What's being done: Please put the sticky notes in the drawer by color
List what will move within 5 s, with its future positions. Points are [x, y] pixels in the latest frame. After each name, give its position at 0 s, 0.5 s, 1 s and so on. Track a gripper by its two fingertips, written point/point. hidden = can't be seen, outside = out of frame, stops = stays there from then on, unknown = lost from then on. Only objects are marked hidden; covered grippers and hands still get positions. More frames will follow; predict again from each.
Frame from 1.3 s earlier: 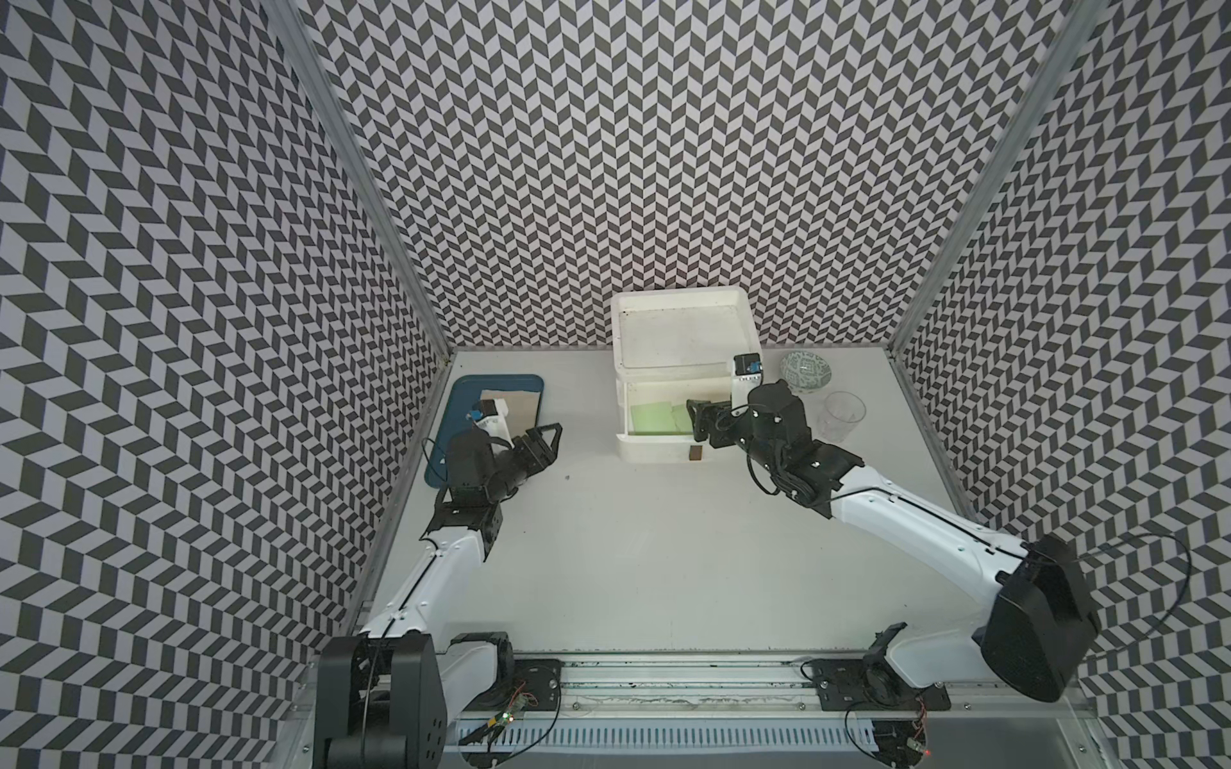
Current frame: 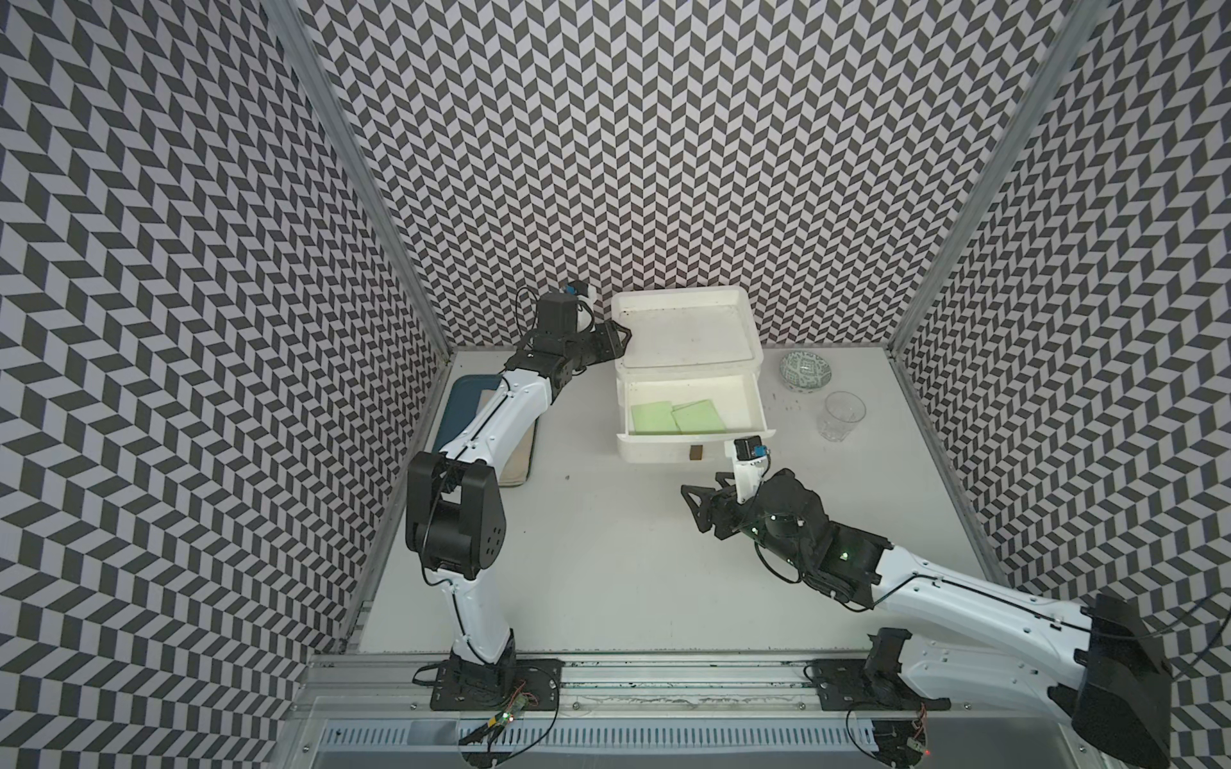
white drawer with brown handle: [692, 417] [692, 417] [692, 408] [692, 392] [691, 380] stops
green sticky note pad: [654, 419] [654, 419] [654, 410] [653, 394] hidden hidden hidden hidden hidden hidden hidden
green sticky note pad: [698, 417] [698, 417] [697, 408] [695, 392] hidden hidden hidden hidden hidden hidden hidden
robot's left gripper: [614, 337]/[631, 332] [616, 338]/[630, 335] [616, 339]/[630, 336] [616, 339]/[630, 336] [616, 339]/[630, 336] [616, 343]/[632, 339] [604, 342]/[630, 338] [518, 441]/[546, 430] [470, 462]/[499, 451] [490, 451]/[526, 447] [500, 442]/[546, 443]
robot's right gripper: [683, 488]/[716, 477] [684, 467]/[711, 463] [694, 438]/[716, 437] [686, 426]/[708, 425] [679, 403]/[700, 403] [676, 397]/[697, 398] [707, 397]/[739, 397] [815, 399]/[866, 418] [835, 438]/[886, 453] [823, 442]/[874, 451] [824, 438]/[875, 447]

